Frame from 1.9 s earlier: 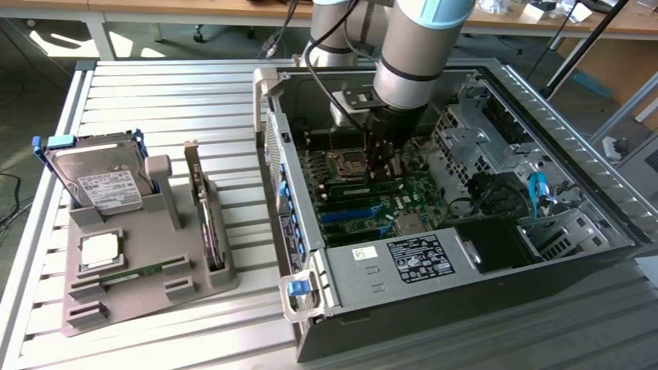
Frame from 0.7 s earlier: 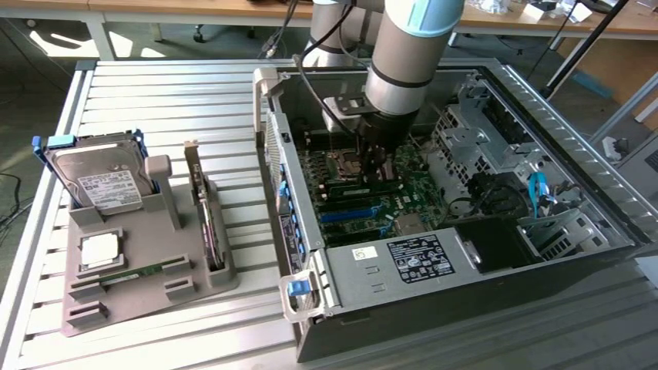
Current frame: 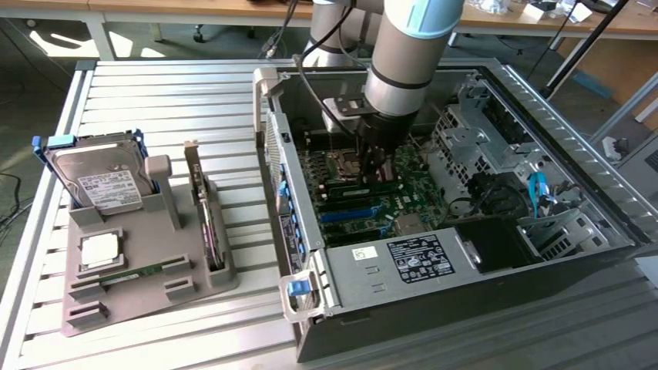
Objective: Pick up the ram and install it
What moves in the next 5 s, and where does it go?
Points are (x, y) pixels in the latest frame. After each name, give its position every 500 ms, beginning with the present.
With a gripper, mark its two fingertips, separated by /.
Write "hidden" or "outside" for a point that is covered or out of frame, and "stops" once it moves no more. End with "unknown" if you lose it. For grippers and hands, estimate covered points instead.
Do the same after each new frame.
black robot gripper: (364, 187)/(363, 183) (363, 188)/(362, 184) (363, 188)/(362, 184) (365, 184)/(364, 180) (367, 178)/(366, 174) (370, 170)/(369, 166) stops

